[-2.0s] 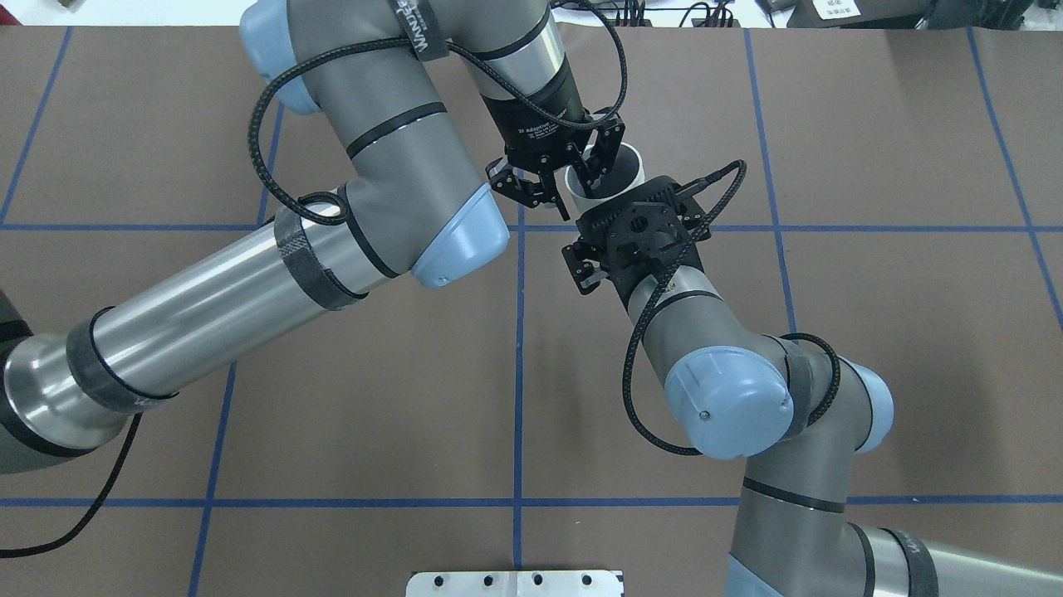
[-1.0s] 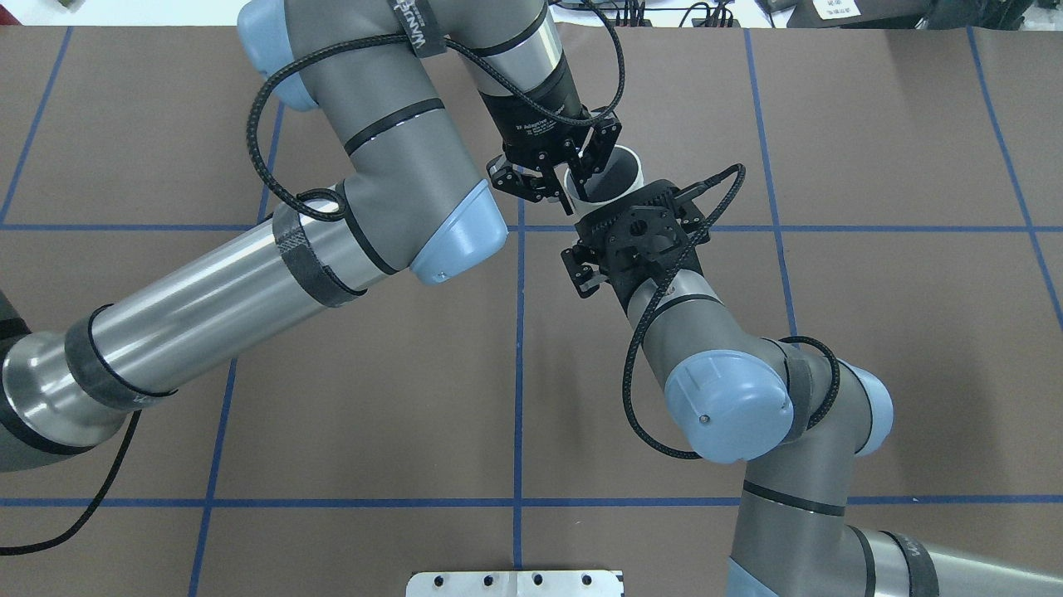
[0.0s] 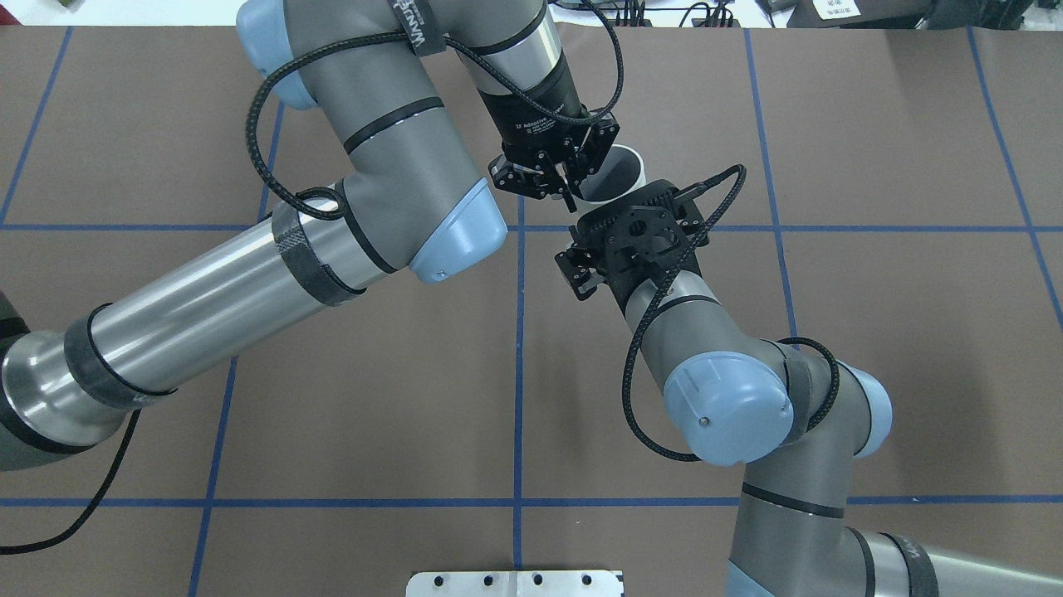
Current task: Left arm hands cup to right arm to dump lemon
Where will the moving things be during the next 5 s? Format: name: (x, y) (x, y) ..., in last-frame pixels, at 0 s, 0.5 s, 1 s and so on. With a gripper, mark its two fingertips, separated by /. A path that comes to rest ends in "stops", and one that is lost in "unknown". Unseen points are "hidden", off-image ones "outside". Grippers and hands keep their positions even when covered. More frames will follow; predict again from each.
white mug: (616, 199) (613, 195) (596, 165) (559, 110) (512, 53) (411, 32) (264, 88) (140, 150) (71, 221) (85, 258) (107, 292)
robot's left gripper: (575, 204)/(578, 203) (573, 201)/(576, 199) (556, 172)/(559, 171) (528, 119)/(531, 118) (470, 52)/(473, 50) (367, 24)/(370, 23) (197, 55)/(201, 55) (90, 149)/(94, 149) (26, 219)/(29, 219) (36, 259)/(39, 259) (70, 291)/(73, 291)
robot's right gripper: (576, 232)/(645, 199) (576, 233)/(645, 200) (579, 234)/(648, 201) (584, 232)/(653, 199) (621, 192)/(688, 160) (695, 143)/(764, 114) (796, 111)/(867, 86) (894, 115)/(967, 92) (962, 128)/(1032, 108) (991, 132)/(1061, 111) (992, 133)/(1061, 112)

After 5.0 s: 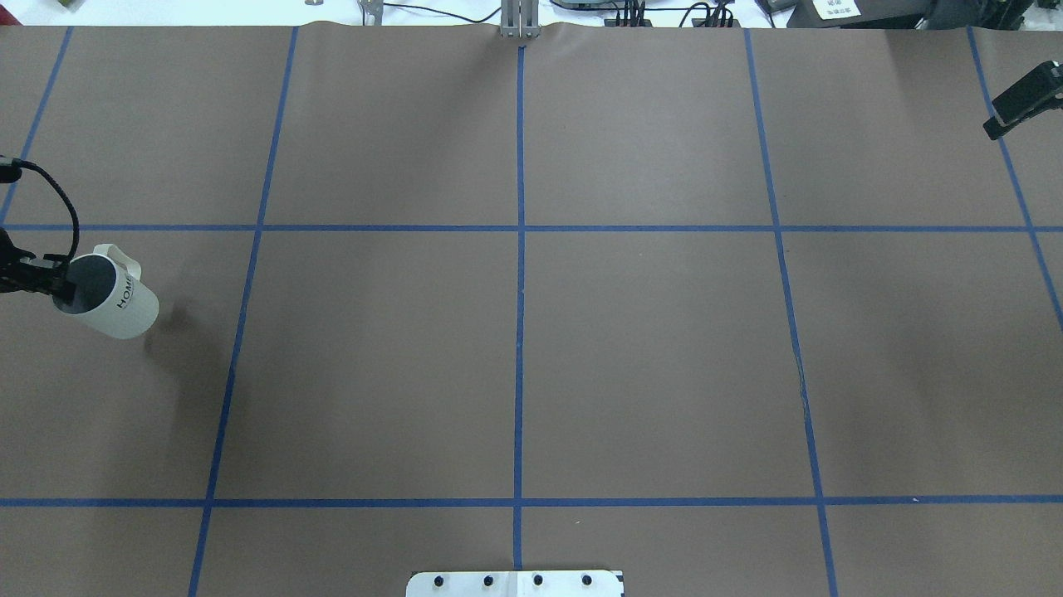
white mug: (108, 294) (107, 305) (104, 314) stops
robot's left gripper: (70, 292)/(73, 292) (71, 305)/(74, 305) (68, 309)/(77, 309) (44, 305)/(94, 305) (2, 295)/(74, 300) outside/(5, 282) outside outside outside outside outside
robot's right gripper: (992, 133)/(1061, 112) (991, 132)/(1061, 111) (991, 132)/(1061, 112) (991, 134)/(1061, 114) (1009, 139)/outside outside outside outside outside outside outside

